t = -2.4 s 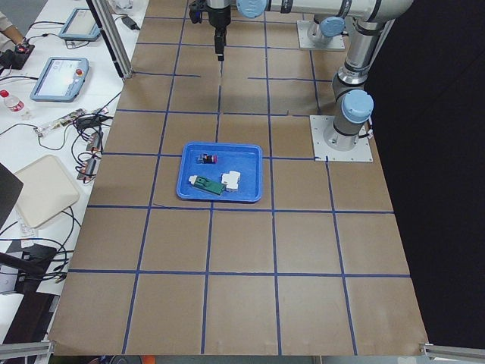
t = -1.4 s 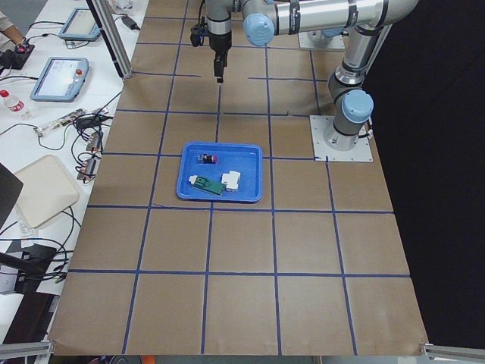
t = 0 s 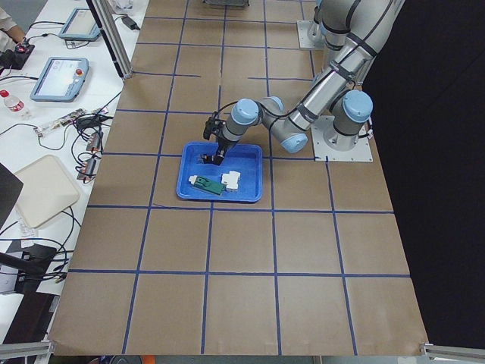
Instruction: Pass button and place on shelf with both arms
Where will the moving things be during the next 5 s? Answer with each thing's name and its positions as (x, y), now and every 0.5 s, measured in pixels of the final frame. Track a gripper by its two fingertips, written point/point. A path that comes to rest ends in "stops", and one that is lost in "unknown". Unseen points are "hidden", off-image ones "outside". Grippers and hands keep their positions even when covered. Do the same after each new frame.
red and black push button: (208, 158) (208, 158) (208, 158) (208, 158) (208, 158) (208, 158) (208, 158) (208, 158) (203, 150) (192, 133) (192, 104)
robot's left gripper: (215, 164)/(220, 147) (214, 169)/(219, 153) (215, 170)/(217, 155) (214, 169)/(217, 155) (215, 167)/(218, 153) (214, 167)/(217, 153) (212, 168)/(215, 155) (212, 167)/(214, 158) (209, 165)/(211, 158) (196, 151)/(200, 144) (186, 109)/(193, 103)

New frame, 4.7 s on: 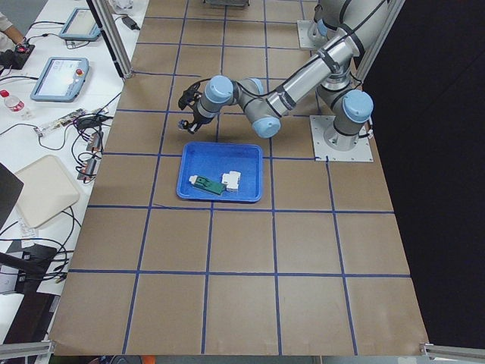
red and black push button: (186, 125) (196, 86) (205, 47) (216, 20) (225, 5) hidden hidden hidden hidden hidden hidden
robot's left gripper: (191, 134)/(196, 127) (187, 85)/(195, 81) (200, 49)/(209, 47) (211, 27)/(220, 27) (222, 6)/(231, 7) (223, 2)/(232, 3) stops

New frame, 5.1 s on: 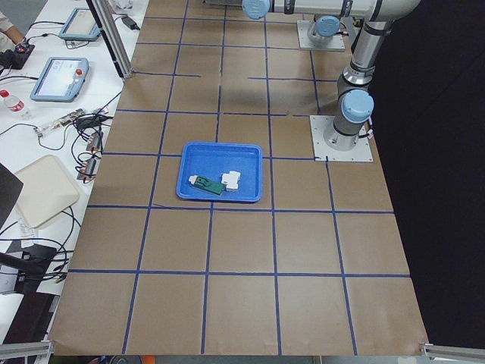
robot's left gripper: outside outside outside outside outside outside outside (205, 26)/(225, 19) (207, 58)/(222, 47) (212, 70)/(221, 58) (217, 75)/(219, 63)

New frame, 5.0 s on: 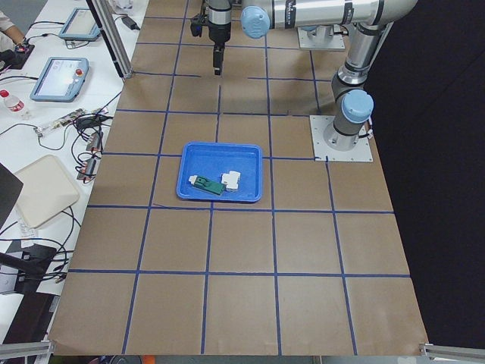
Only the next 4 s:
robot's right gripper: outside outside outside outside outside outside outside (250, 2)/outside outside

